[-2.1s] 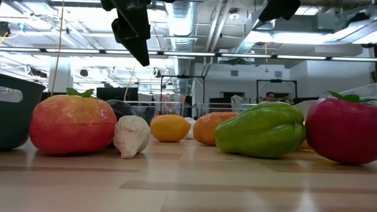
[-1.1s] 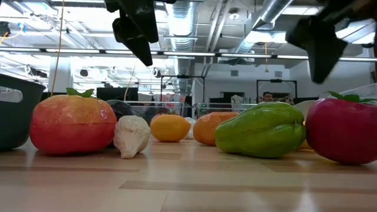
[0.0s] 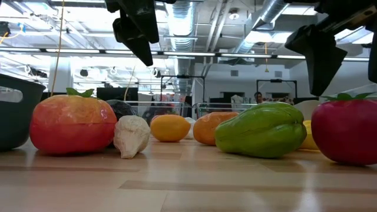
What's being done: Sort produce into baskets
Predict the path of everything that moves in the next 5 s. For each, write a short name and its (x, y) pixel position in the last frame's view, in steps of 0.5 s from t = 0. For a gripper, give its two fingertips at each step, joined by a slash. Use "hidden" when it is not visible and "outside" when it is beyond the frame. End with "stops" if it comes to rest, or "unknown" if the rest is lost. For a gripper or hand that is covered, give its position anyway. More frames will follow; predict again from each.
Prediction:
dark red tomato: (352, 132) (357, 132) (348, 122) (241, 65) (184, 51) (177, 71) (170, 91) (170, 108) (171, 124) stops
robot's left gripper: (151, 64)/(155, 43) (151, 64)/(155, 43) (149, 65)/(155, 42) (160, 28)/outside outside outside outside outside outside outside (213, 66)/(219, 58)
robot's right gripper: (366, 88)/(311, 99) outside/(322, 124) (357, 113)/(315, 115) (242, 36)/(233, 46) (174, 38)/(182, 41) (169, 76)/(179, 76) (167, 89)/(176, 89) (165, 89)/(178, 89) (174, 50)/(186, 53) outside/(235, 5) outside/(270, 14)

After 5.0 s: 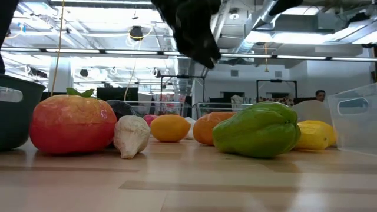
orange tangerine: (217, 128) (214, 128) (212, 122) (201, 101) (163, 57) (119, 61) (94, 78) (89, 86) (90, 88) hidden hidden
robot's left gripper: (213, 66)/(219, 58) (219, 119)/(225, 119) (219, 134)/(223, 136) (214, 105)/(217, 100) (167, 61)/(169, 58) (120, 64)/(125, 65) (91, 85)/(98, 88) (88, 91)/(94, 94) (88, 91)/(96, 96) (91, 91)/(100, 96) (90, 92)/(100, 96)
robot's right gripper: outside/(270, 14) (278, 10)/(273, 26) (281, 29)/(275, 42) (279, 51)/(276, 61) (266, 45)/(265, 57) (263, 62)/(261, 70) (262, 64)/(258, 73) (257, 57)/(253, 68) (249, 42)/(250, 63) (262, 41)/(255, 70) (251, 57)/(253, 91)

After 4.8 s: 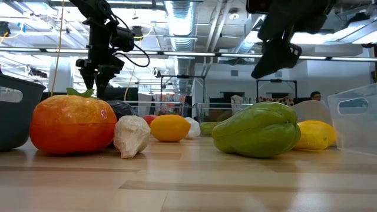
green chayote: (257, 130) (257, 130) (256, 130) (256, 131) (257, 118) (258, 52) (266, 49) (280, 72) (283, 95) (284, 98) (285, 101)
robot's right gripper: (256, 44)/(252, 79) (246, 78)/(255, 103) (244, 121)/(255, 122) (252, 148)/(261, 142) (257, 144)/(262, 140) (257, 53)/(259, 65) (263, 53)/(272, 53) (277, 80)/(287, 76) (282, 100)/(293, 95) (284, 106)/(295, 101) (285, 106)/(296, 101)

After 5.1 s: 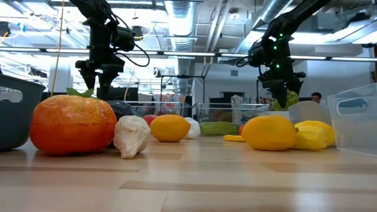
yellow lemon: (170, 128) (170, 128) (170, 128) (170, 128) (170, 128) (170, 128) (170, 128) (170, 128) (170, 128) (164, 103) (115, 60)
robot's left gripper: (92, 93)/(104, 96) (93, 93)/(104, 96) (112, 77)/(123, 78) (143, 65)/(151, 60) (170, 46)/(177, 35) (178, 91)/(185, 91) (172, 106)/(178, 115) (166, 119)/(172, 129) (168, 122)/(171, 127) (165, 105)/(167, 106) (121, 56)/(116, 51)
robot's right gripper: (285, 106)/(296, 101) (285, 106)/(297, 100) (280, 90)/(293, 86) (279, 61)/(292, 60) (276, 61)/(285, 64) (269, 45)/(270, 54) (271, 38)/(267, 49) (272, 30)/(265, 44) stops

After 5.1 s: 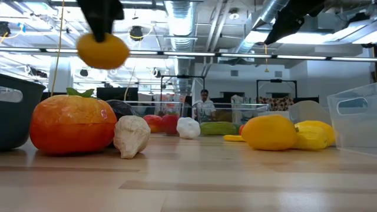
yellow lemon: (103, 51) (12, 50) (3, 59) hidden hidden hidden hidden hidden hidden hidden hidden
yellow lemon: (269, 132) (269, 132) (269, 132) (269, 132) (269, 132) (269, 132) (258, 120) (247, 108) (229, 87) (179, 28) (177, 22)
robot's left gripper: (107, 49)/(102, 44) (19, 45)/outside outside outside outside outside (10, 49)/outside (37, 50)/(12, 40) (130, 33)/(121, 17) (166, 25)/(160, 11) (171, 24)/(167, 10)
robot's right gripper: (272, 30)/(265, 44) (272, 30)/(265, 44) (272, 30)/(265, 44) (272, 28)/(264, 44) (267, 37)/(252, 58) (262, 103)/(254, 107) (268, 138)/(260, 132) (266, 135)/(261, 131) (226, 89)/(224, 94) (177, 26)/(177, 40) (174, 21)/(174, 35)

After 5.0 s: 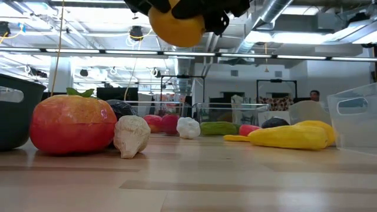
yellow lemon: (177, 22) (177, 23) (177, 24) (154, 22) (53, 12) (6, 17) hidden hidden hidden hidden hidden
robot's left gripper: (171, 24)/(167, 10) (172, 25)/(170, 16) (172, 25)/(170, 16) (159, 29)/(152, 14) (56, 11)/outside outside outside outside outside (4, 36)/outside (8, 38)/outside
robot's right gripper: (174, 21)/(174, 35) (174, 21)/(174, 37) (174, 22)/(174, 38) (180, 26)/(179, 45) (208, 68)/(204, 76) (208, 70)/(204, 78) (208, 69)/(204, 77) (208, 69)/(204, 77) (178, 80)/(180, 91) (140, 89)/(153, 101) (126, 120)/(143, 123)

